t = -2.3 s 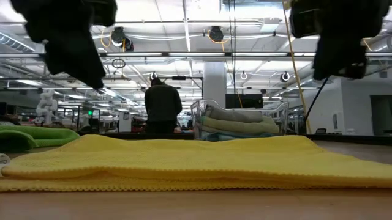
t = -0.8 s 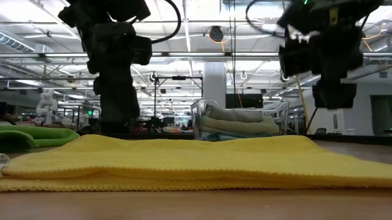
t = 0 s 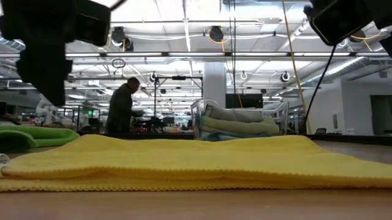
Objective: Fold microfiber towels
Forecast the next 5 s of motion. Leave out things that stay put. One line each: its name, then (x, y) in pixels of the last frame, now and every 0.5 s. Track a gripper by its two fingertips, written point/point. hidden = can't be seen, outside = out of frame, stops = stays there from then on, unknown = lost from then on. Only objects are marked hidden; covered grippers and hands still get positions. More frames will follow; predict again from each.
robot's left gripper: (61, 106)/(61, 81) (26, 101)/(12, 71) (27, 101)/(8, 71) (27, 101)/(7, 70) (30, 101)/(7, 71) (37, 101)/(17, 74) (24, 100)/(5, 70) (27, 103)/(7, 75) outside outside (4, 143)/outside
robot's right gripper: outside outside outside outside outside outside (378, 138)/(378, 138) (345, 106)/(345, 106) outside outside (324, 63)/(324, 63)

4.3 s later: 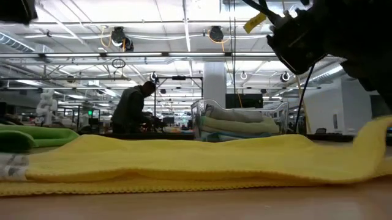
yellow microfiber towel: (198, 163) (198, 161) (197, 159) (189, 141) (178, 119) (181, 125) (178, 141) (164, 153) stops
robot's left gripper: outside outside outside outside (44, 26)/(42, 24) (97, 33)/(97, 32) (64, 53)/(63, 52) (56, 57)/(54, 55) (68, 55)/(67, 53) stops
robot's right gripper: outside (357, 81)/(357, 81) (295, 58)/(295, 58) (290, 53)/(290, 53) (295, 36)/(295, 36) (279, 43)/(279, 43) (306, 34)/(306, 34) (289, 52)/(291, 56) (316, 90)/(335, 112) (310, 125)/(331, 146) (305, 125)/(321, 142)

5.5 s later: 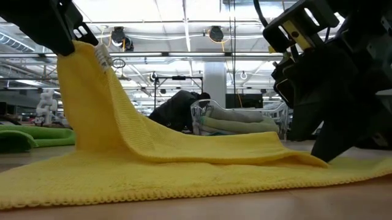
robot's left gripper: (70, 55)/(69, 54) (78, 57)/(77, 56) (81, 59)/(80, 58) (81, 60)/(80, 58) (81, 59)/(80, 59) (82, 61)/(81, 60) (81, 63)/(80, 62) (81, 66)/(79, 64) (78, 66)/(78, 65) (81, 68)/(79, 66) (80, 72)/(79, 71)
robot's right gripper: (299, 140)/(317, 157) (302, 153)/(307, 157) (273, 89)/(275, 92) (252, 72)/(276, 99) (295, 70)/(283, 92) (308, 119)/(285, 129) (296, 147)/(280, 148) (307, 153)/(298, 154) (298, 138)/(297, 138) (307, 153)/(292, 155) (315, 158)/(304, 158)

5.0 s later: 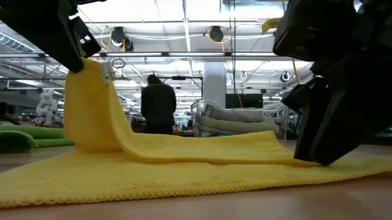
yellow microfiber towel: (168, 156) (168, 156) (180, 136) (191, 116) (187, 130) (183, 144) (182, 143) (182, 140) (183, 141) (183, 145) (184, 148)
robot's left gripper: (80, 72)/(79, 71) (80, 72)/(78, 71) (80, 72)/(78, 71) (83, 29)/(82, 28) (81, 39)/(81, 38) (112, 67)/(111, 67) (128, 53)/(128, 52) (106, 59)/(106, 58) (92, 73)/(91, 73) (88, 86)/(87, 85) (76, 76)/(75, 75)
robot's right gripper: (315, 158)/(304, 158) (313, 173)/(312, 173) (282, 118)/(282, 119) (333, 47)/(333, 47) (348, 62)/(348, 62) (276, 87)/(276, 87) (246, 61)/(246, 61) (267, 67)/(267, 67) (288, 81)/(288, 81) (307, 99)/(307, 99) (338, 114)/(338, 114)

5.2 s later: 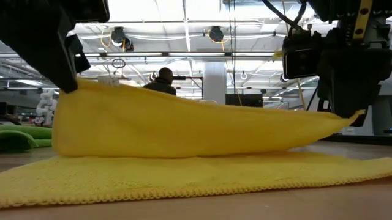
yellow microfiber towel: (184, 149) (186, 148) (189, 148) (189, 153) (189, 155) (190, 165) (195, 168) stops
robot's left gripper: (73, 91)/(72, 90) (73, 97)/(71, 96) (62, 91)/(62, 90) (63, 100)/(62, 98) (65, 100)/(61, 97) (78, 96)/(61, 74) (17, 107)/outside outside outside outside (58, 119)/(40, 107)
robot's right gripper: (340, 115)/(340, 115) (363, 121)/(363, 121) (381, 109)/(381, 109) outside outside outside outside outside outside outside outside

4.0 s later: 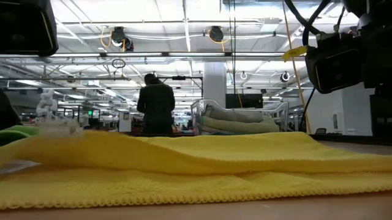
yellow microfiber towel: (192, 167) (193, 167) (193, 166) (194, 166) (193, 166) (193, 166) (187, 160) (191, 156) (196, 152) (201, 150) (202, 151)
robot's left gripper: outside outside (58, 119)/(40, 107) (96, 126)/(80, 116) (94, 118)/(75, 115) (105, 131)/(91, 127) (96, 109)/(95, 109) (132, 64)/(132, 64) (156, 71)/(156, 71) (160, 72)/(160, 71) (155, 76)/(155, 76)
robot's right gripper: outside outside outside outside outside outside outside (336, 34)/(317, 76) (261, 84)/(257, 104) (304, 135)/(298, 144) (365, 144)/(357, 148)

